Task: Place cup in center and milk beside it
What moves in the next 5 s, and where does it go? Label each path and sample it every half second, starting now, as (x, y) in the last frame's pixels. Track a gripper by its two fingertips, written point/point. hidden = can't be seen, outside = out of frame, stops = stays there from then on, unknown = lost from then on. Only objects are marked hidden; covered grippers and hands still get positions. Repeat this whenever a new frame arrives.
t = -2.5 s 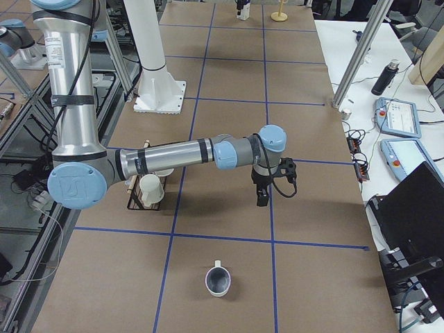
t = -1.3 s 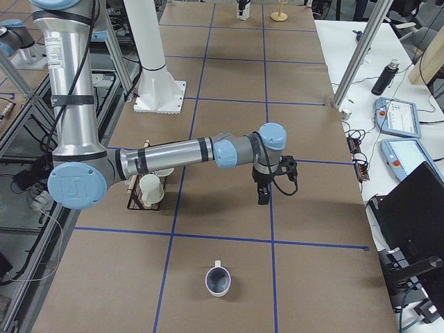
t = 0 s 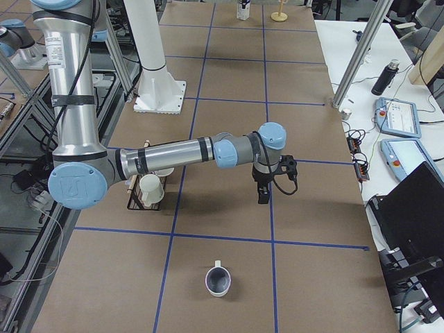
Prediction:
robot's left gripper: (239, 6)/(240, 10) outside/(244, 1) outside outside outside outside outside outside stops

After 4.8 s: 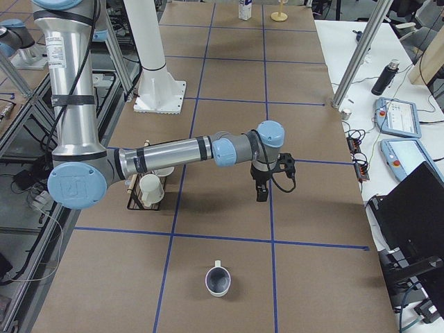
white mug with dark interior: (218, 281) (218, 281) (218, 281) (218, 281) (218, 281) (218, 281) (228, 251) (244, 208) (260, 165) (253, 125) (237, 96)
blue and white milk carton: (245, 8) (245, 8) (246, 8) (246, 8) (246, 8) (246, 8) (247, 8) (247, 8) (247, 8) (252, 6) (259, 5)
robot's right gripper: (256, 180)/(259, 200) (250, 190)/(254, 211) (234, 231)/(238, 256) (224, 257)/(228, 282) (216, 275)/(220, 301) (217, 283)/(219, 303) (221, 289)/(221, 291) (253, 236)/(253, 237) (266, 144)/(267, 145) (247, 103)/(246, 104) (235, 97)/(235, 98)

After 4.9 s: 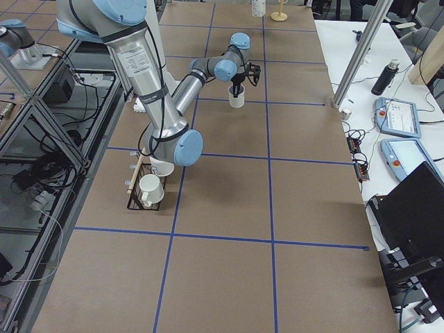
blue and white milk carton: (258, 3) (262, 15) (266, 28) (268, 42) (268, 57) (268, 72) (265, 77) (260, 78) stops
robot's left gripper: outside outside (262, 16)/(271, 18) (258, 37)/(267, 39) (261, 56)/(271, 58) (260, 64)/(270, 67) (257, 65)/(267, 67) (251, 66)/(261, 69) (249, 66)/(260, 70) (249, 48)/(264, 51) (252, 23)/(260, 29)
robot's right gripper: (236, 98)/(236, 98) (238, 97)/(238, 98) (241, 96)/(241, 98) (249, 82)/(247, 94) (258, 93)/(255, 109) (260, 126)/(259, 143) (260, 132)/(259, 149) (260, 133)/(259, 151) (262, 133)/(261, 151) (266, 137)/(264, 156) (271, 161)/(272, 181)

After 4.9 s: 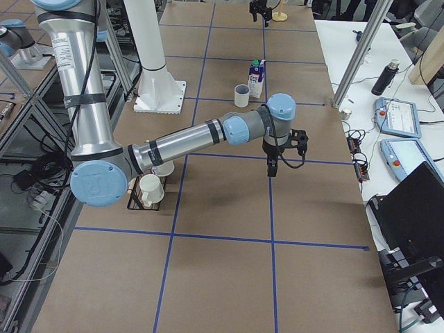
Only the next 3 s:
robot's left gripper: (252, 27)/(262, 32) (253, 9)/(255, 17) (251, 0)/(248, 7) stops
robot's right gripper: (270, 155)/(270, 175) (272, 172)/(274, 193) (272, 176)/(274, 197) (273, 178)/(275, 200) (272, 175)/(275, 197) stops

